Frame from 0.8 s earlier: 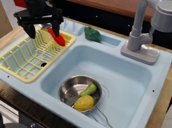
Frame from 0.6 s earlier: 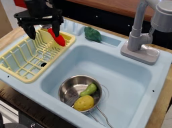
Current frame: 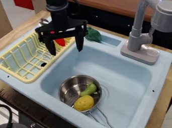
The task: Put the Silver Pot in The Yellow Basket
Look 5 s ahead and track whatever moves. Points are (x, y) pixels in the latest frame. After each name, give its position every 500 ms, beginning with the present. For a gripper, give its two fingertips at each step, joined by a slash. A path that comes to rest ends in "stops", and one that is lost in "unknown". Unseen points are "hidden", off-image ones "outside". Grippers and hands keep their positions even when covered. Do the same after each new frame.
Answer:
silver pot: (81, 95) (81, 95) (81, 95) (81, 95) (82, 95) (81, 91) (80, 87) (70, 69) (45, 50) (30, 46) (26, 51)
yellow potato: (84, 103) (84, 103) (84, 103) (83, 103) (82, 104) (84, 99) (87, 95) (76, 75) (49, 52) (33, 48) (28, 53)
green toy vegetable: (89, 90) (89, 90) (89, 90) (89, 90) (88, 91) (87, 87) (85, 83) (76, 63) (52, 42) (36, 39) (32, 44)
black gripper: (54, 55)/(80, 51) (83, 79)/(110, 75) (90, 91)/(116, 87) (93, 99)/(118, 96) (94, 104)/(116, 102) (96, 97)/(110, 95) (98, 89)/(103, 88) (89, 71)/(94, 70) (61, 48)/(69, 49) (44, 45)/(52, 46) (40, 50)/(47, 51)

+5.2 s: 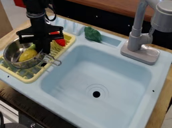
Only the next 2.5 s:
silver pot: (26, 53) (28, 60) (28, 63) stops
yellow potato: (28, 56) (30, 62) (27, 65) (22, 62) (21, 62) (31, 61)
green toy vegetable: (32, 48) (34, 54) (33, 57) (35, 54) (35, 53) (37, 54)
black gripper: (39, 53)/(47, 54) (41, 59)/(48, 60) (39, 63)/(48, 61) (32, 64)/(52, 59) (29, 64)/(53, 59) (38, 56)/(63, 53)

